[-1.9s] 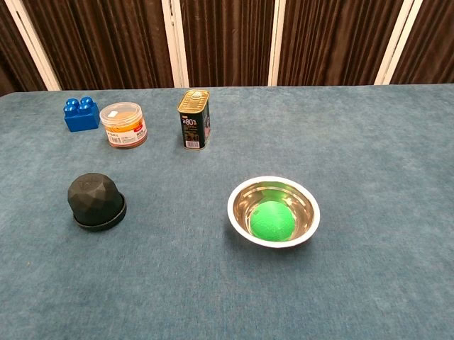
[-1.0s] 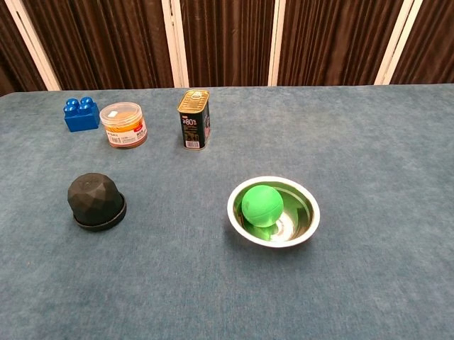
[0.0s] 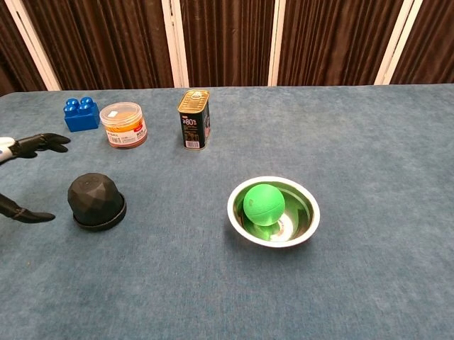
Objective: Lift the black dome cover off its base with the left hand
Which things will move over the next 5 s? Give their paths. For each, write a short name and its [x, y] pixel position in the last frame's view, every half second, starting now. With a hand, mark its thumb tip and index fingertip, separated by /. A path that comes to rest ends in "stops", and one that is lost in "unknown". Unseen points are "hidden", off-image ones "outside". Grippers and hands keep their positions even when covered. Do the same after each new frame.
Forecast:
black dome cover: [95, 199] [95, 199] [95, 199] [95, 199] [95, 200] [93, 200] [92, 183] [69, 125] [75, 130] [79, 106] [75, 105]
black round base: [100, 210] [100, 210] [100, 210] [100, 211] [100, 211] [98, 211] [99, 194] [75, 133] [82, 140] [105, 125] [93, 119]
green ball: [264, 205] [259, 213] [260, 215] [260, 210] [261, 208] [260, 211] [260, 213] [260, 208] [260, 209] [259, 212] [260, 208]
left hand: [54, 217]/[70, 141] [81, 234]/[96, 164] [93, 237]/[106, 166] [97, 234]/[110, 164] [100, 233]/[115, 171] [100, 231]/[112, 178] [100, 217]/[112, 167] [76, 167]/[101, 108] [84, 174]/[107, 113] [82, 131]/[107, 99] [86, 147]/[113, 90]

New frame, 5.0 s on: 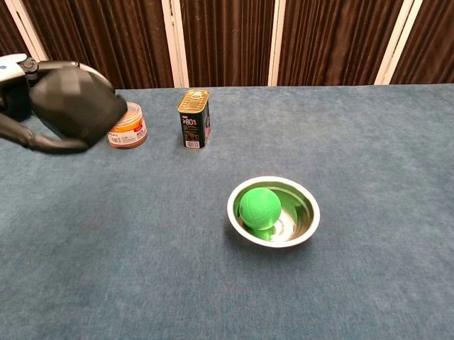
black dome cover: [75, 105] [65, 110] [65, 101] [64, 92] [66, 119] [66, 144] [80, 159] [111, 175] [121, 186] [123, 197] [122, 198]
black round base: [93, 119] [72, 114] [87, 110] [92, 107] [78, 128] [70, 149] [87, 171] [117, 186] [126, 197] [127, 208] [126, 210]
left hand: [86, 147]/[113, 90] [66, 142]/[97, 94] [64, 120]/[98, 90] [63, 110]/[96, 83] [66, 149]/[97, 106] [66, 178]/[96, 130] [86, 195]/[106, 149] [115, 209]/[133, 161] [123, 219]/[143, 171] [124, 229]/[145, 182] [120, 231]/[148, 178]

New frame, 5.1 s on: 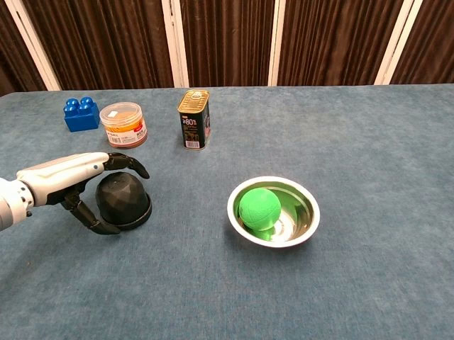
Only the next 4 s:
black dome cover: [122, 198] [122, 198] [122, 198] [123, 197] [133, 188] [162, 181] [197, 197] [204, 200] [204, 200]
left hand: [119, 231]/[148, 177] [115, 221]/[147, 163] [111, 217]/[142, 159] [121, 214]/[146, 171] [130, 204]/[152, 164] [157, 198]/[180, 149] [184, 214]/[212, 143] [142, 176]/[171, 92] outside

